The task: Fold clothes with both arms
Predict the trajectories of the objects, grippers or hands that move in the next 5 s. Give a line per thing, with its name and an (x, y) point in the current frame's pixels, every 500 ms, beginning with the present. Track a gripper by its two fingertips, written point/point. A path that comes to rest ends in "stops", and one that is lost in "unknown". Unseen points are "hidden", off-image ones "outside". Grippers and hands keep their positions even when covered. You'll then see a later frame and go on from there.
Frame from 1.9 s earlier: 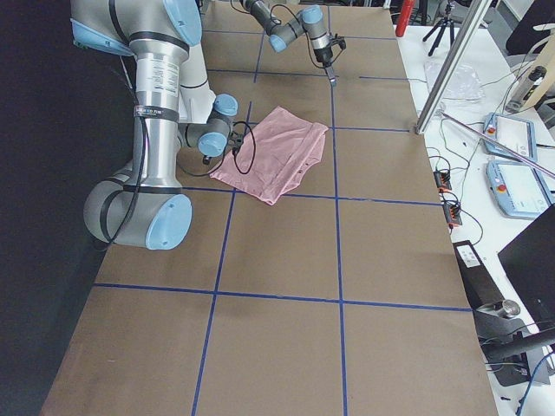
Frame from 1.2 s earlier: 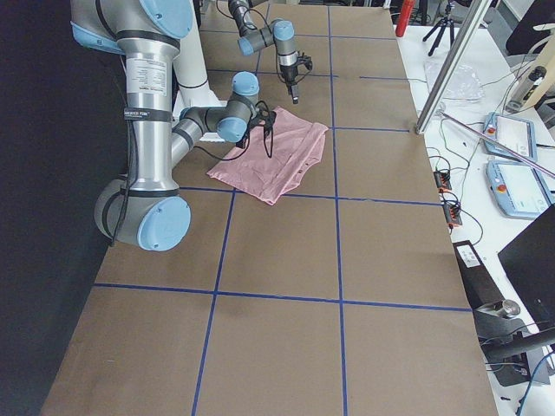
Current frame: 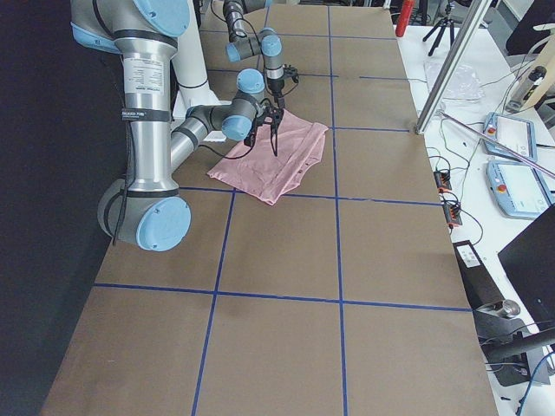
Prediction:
pink cloth: (274, 155) (274, 155) (275, 154) (285, 146) (294, 138) (306, 135) (317, 132) (323, 131) stops
robot's left gripper: (277, 104)/(281, 114) (276, 106)/(280, 115) (278, 111)/(278, 112) (289, 106)/(289, 106) (321, 96)/(321, 96) (352, 99)/(352, 99) (366, 106)/(366, 106) (369, 102)/(371, 106) (347, 96)/(351, 103) (302, 93)/(308, 100) (273, 95)/(280, 104)
robot's right gripper: (259, 126)/(252, 145) (260, 126)/(252, 145) (261, 127)/(253, 146) (262, 129)/(254, 147) (267, 126)/(258, 145) (270, 125)/(261, 145) (271, 125)/(262, 144) (273, 123)/(265, 143) (276, 122)/(268, 141) stops

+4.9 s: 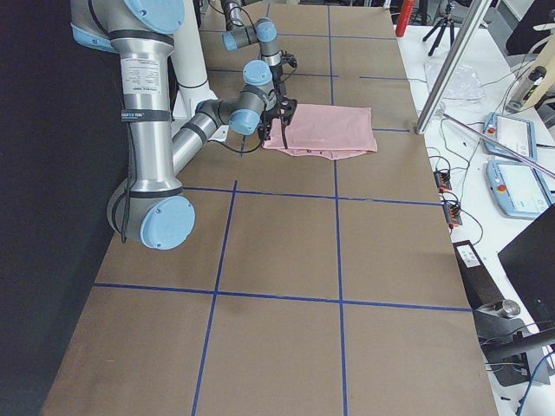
robot's left gripper: (277, 94)/(283, 102) (266, 97)/(273, 107) (265, 99)/(272, 109) (265, 101)/(271, 109) (267, 106)/(269, 108) (268, 104)/(268, 104) stops
robot's right gripper: (277, 119)/(269, 139) (278, 119)/(270, 139) (278, 119)/(270, 139) (279, 119)/(271, 138) (279, 119)/(271, 139) (279, 121)/(271, 140) (277, 124)/(268, 141) (276, 124)/(265, 138) (277, 131)/(265, 143) stops

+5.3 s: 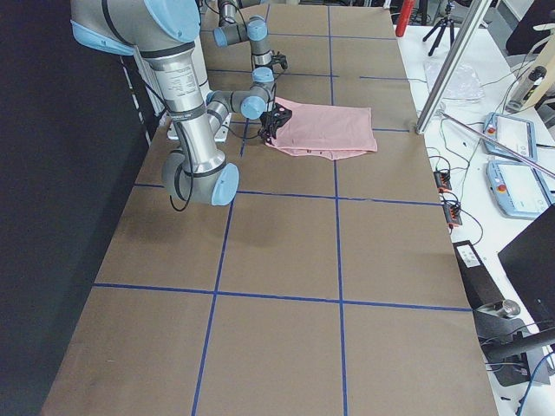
pink cloth: (322, 130) (323, 130) (323, 129) (316, 128) (310, 127) (305, 126) (312, 128) (318, 130) (328, 131) (337, 132) (336, 132)
robot's left gripper: (270, 100)/(270, 101) (270, 101)/(270, 101) (270, 100)/(270, 100) (266, 96)/(266, 96) (251, 90)/(251, 90) (255, 88)/(255, 89) (271, 90)/(271, 90) (285, 90)/(285, 90) (324, 94)/(325, 94) (340, 88)/(346, 92) (343, 78)/(350, 85)
robot's right gripper: (274, 138)/(269, 143) (272, 140)/(271, 140) (273, 135)/(272, 135) (271, 130)/(270, 131) (259, 122)/(258, 123) (262, 126)/(261, 127) (275, 127)/(274, 128) (295, 130)/(294, 131) (340, 131)/(339, 132) (370, 128)/(364, 138) (383, 130)/(376, 146)

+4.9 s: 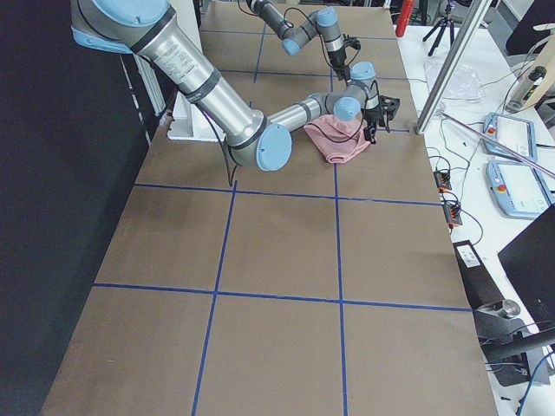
robot's left gripper: (341, 82)/(348, 88) (350, 52)/(354, 58) (344, 17)/(343, 24) outside outside/(326, 5) outside/(319, 6) outside/(312, 1) stops
robot's right gripper: (381, 128)/(373, 143) (389, 158)/(388, 176) (361, 199)/(367, 221) (330, 232)/(338, 260) (321, 240)/(328, 269) (317, 244)/(322, 272) (314, 243)/(319, 272) (310, 247)/(313, 276) (307, 251)/(310, 280) stops

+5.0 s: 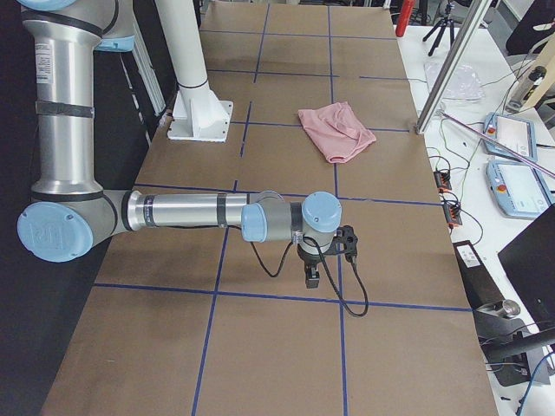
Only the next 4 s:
robot's right gripper: (306, 252)/(309, 281) (307, 252)/(309, 281) (307, 252)/(310, 281) (307, 252)/(310, 281) (306, 258)/(308, 288) (303, 268)/(302, 299) stops

